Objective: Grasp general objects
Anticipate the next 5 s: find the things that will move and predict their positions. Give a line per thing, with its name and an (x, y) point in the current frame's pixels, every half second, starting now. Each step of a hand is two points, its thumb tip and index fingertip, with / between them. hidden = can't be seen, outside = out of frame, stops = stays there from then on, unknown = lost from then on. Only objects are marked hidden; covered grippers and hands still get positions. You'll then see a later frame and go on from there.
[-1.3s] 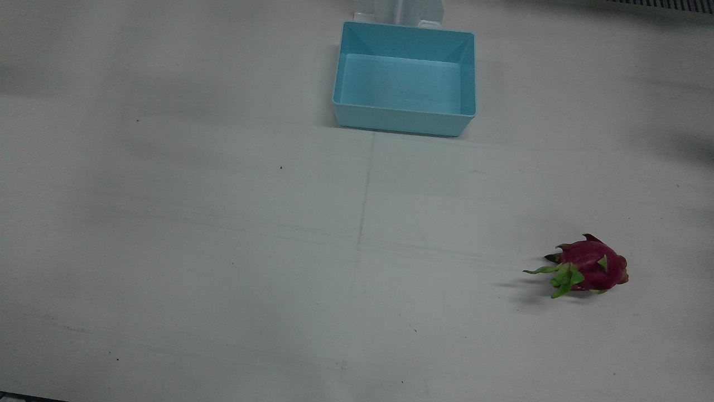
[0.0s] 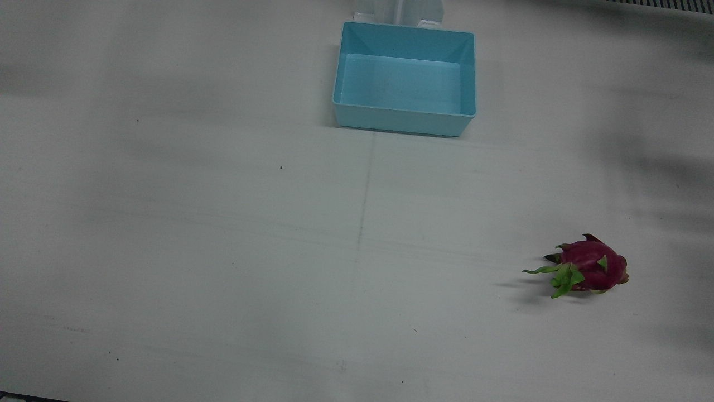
pink dragon fruit: (587, 267) (587, 267) (587, 267) (587, 267) (587, 267) (586, 267) (581, 265) (583, 262) (582, 259) (582, 253) (581, 247)
five-fingered robot hand: outside outside (650, 202)/(653, 272) (631, 205)/(628, 277) (608, 208)/(599, 283) (586, 209)/(572, 287) (569, 201)/(555, 279) (570, 201)/(558, 275) (573, 202)/(564, 266) (575, 203)/(567, 268) (576, 203)/(570, 269)

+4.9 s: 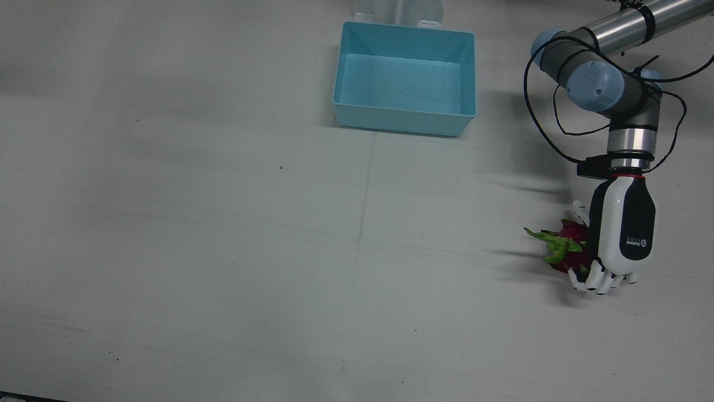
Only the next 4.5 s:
pink dragon fruit: (581, 248) (578, 244) (575, 240) (569, 229) (533, 152) (496, 100) (459, 51) (431, 20) (435, 47) (438, 74)
five-fingered robot hand: (576, 203)/(570, 270) (580, 201)/(569, 263) (583, 198)/(569, 256) (584, 190)/(564, 240) (554, 142)/(526, 153) (514, 96)/(486, 98) (473, 50)/(446, 46) (458, 27)/(430, 20) (521, 72)/(485, 73) (584, 117)/(539, 126)

